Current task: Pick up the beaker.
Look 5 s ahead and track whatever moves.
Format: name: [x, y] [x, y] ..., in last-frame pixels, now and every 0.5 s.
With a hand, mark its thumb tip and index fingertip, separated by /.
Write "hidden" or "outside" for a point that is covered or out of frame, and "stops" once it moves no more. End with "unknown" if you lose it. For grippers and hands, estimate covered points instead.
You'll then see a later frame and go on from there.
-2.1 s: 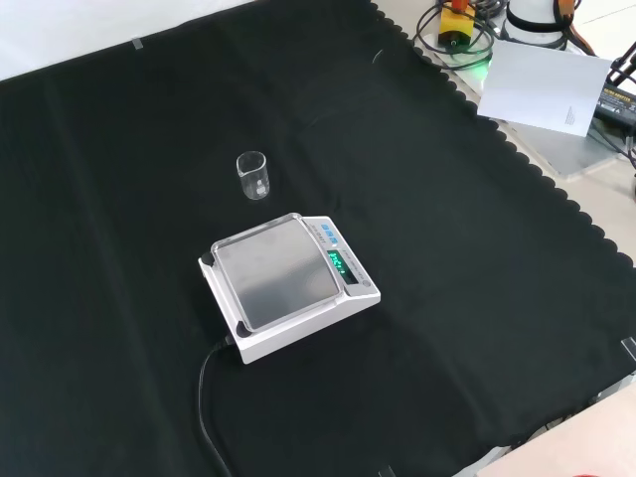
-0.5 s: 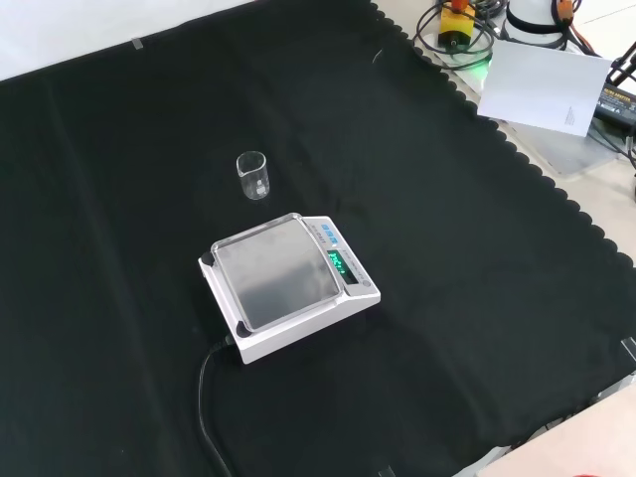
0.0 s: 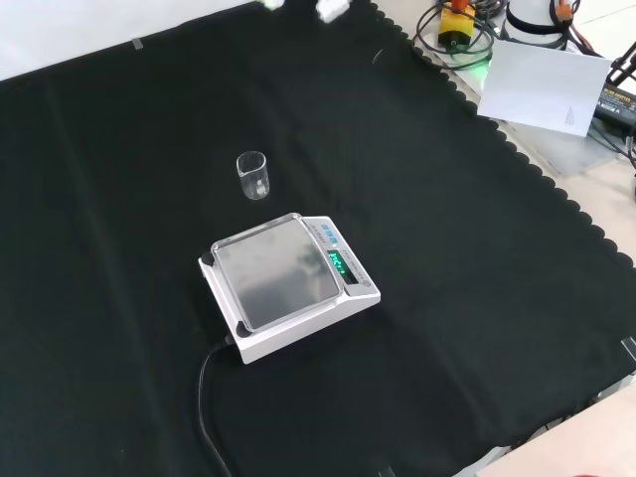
white five-fingered robot hand: [325, 19]/[273, 6] [318, 65]/[241, 51] [318, 97]/[237, 91] [317, 118]/[239, 118] [306, 132]/[233, 135] [296, 140]/[225, 144] [299, 148]/[226, 154] [303, 156]/[228, 165] [302, 164]/[229, 175] [298, 169]/[231, 182] [296, 172]/[236, 186]

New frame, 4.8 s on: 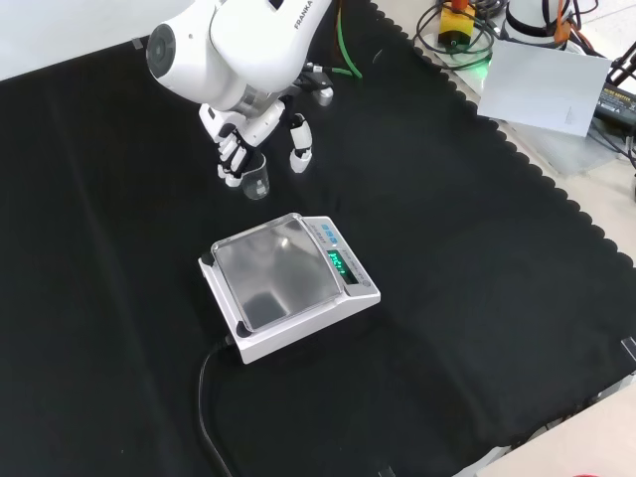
small clear glass beaker: [253, 176] [255, 175] [268, 173] [268, 173] [268, 173] [268, 173] [270, 172] [271, 172] [272, 170] [267, 160] [263, 145]
white five-fingered robot hand: [297, 170]/[235, 184] [295, 174]/[237, 190] [288, 170]/[243, 190] [300, 176]/[237, 191] [300, 167]/[237, 181] [299, 165]/[242, 179] [295, 167]/[251, 177] [294, 169]/[252, 175] [293, 170]/[253, 173] [289, 159]/[249, 164] [286, 143]/[244, 149]

